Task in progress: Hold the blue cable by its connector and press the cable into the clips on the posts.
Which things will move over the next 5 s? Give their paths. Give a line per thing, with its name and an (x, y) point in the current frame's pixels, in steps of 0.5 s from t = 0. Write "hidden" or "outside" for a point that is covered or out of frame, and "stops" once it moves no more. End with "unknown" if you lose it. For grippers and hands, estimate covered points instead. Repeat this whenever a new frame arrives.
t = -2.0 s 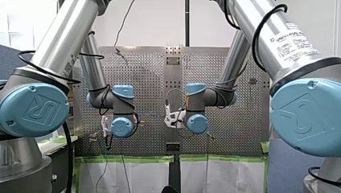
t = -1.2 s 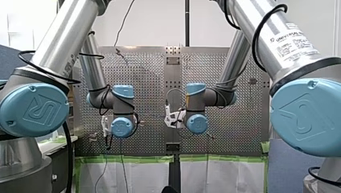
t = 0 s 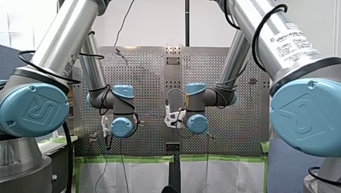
blue cable: (133, 136) (133, 136) (133, 136) (133, 136) (133, 140) (132, 141) (132, 143) (130, 142) (129, 138) (126, 133) (127, 124)
robot's left gripper: (134, 118) (134, 118) (134, 118) (134, 118) (135, 124) (135, 125) (135, 125) (134, 125) (131, 122) (126, 115) (126, 105)
robot's right gripper: (182, 114) (182, 114) (182, 114) (182, 114) (182, 114) (182, 114) (182, 132) (184, 139) (183, 135) (176, 115) (174, 96)

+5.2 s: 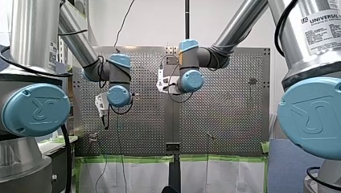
blue cable: (128, 120) (130, 111) (127, 105) (122, 103) (121, 102) (122, 101) (108, 100) (106, 100) (111, 102) stops
robot's left gripper: (128, 98) (124, 80) (119, 61) (115, 60) (113, 57) (108, 53) (102, 51) (104, 52) (104, 52) (104, 56) (105, 55)
robot's right gripper: (173, 89) (173, 73) (168, 78) (163, 65) (159, 54) (157, 52) (159, 49) (157, 53) (157, 54) (158, 56) (160, 57)

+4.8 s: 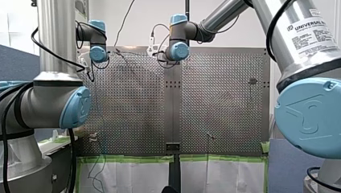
robot's right gripper: (159, 56) (163, 57) (168, 58) (169, 58) (169, 62) (169, 60) (169, 54) (167, 57) (165, 57) stops

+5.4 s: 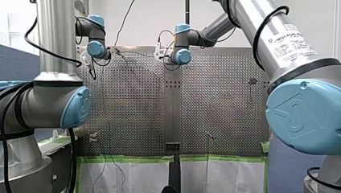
blue cable: (118, 105) (119, 107) (123, 108) (119, 106) (119, 105) (123, 107) (120, 107) (121, 107) (121, 108) (129, 112) (154, 119)
robot's left gripper: (107, 54) (111, 56) (116, 55) (112, 51) (114, 48) (116, 48) (116, 49) (114, 51) (114, 51) (125, 61) (139, 59)

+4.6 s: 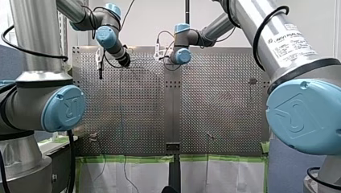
blue cable: (131, 113) (159, 120) (151, 116) (150, 119) stops
robot's left gripper: (127, 63) (143, 58) (140, 58) (137, 61) (136, 64) (138, 65) (143, 70) (147, 66) (152, 68) (155, 67) (158, 69)
robot's right gripper: (164, 59) (165, 59) (165, 58) (167, 52) (168, 53) (168, 55) stops

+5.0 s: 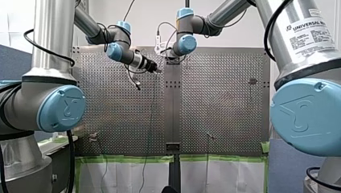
blue cable: (152, 119) (153, 119) (152, 119) (152, 119) (150, 119) (144, 115) (138, 113) (134, 111) (129, 109) (121, 105) (117, 102)
robot's left gripper: (158, 69) (158, 64) (160, 73) (159, 74) (157, 74) (148, 67) (140, 62) (134, 60) (126, 57) (117, 55) (110, 52)
robot's right gripper: (167, 55) (166, 55) (166, 55) (165, 55) (165, 55) (165, 55) (165, 55) (162, 55) (160, 53) (156, 55) (150, 48)

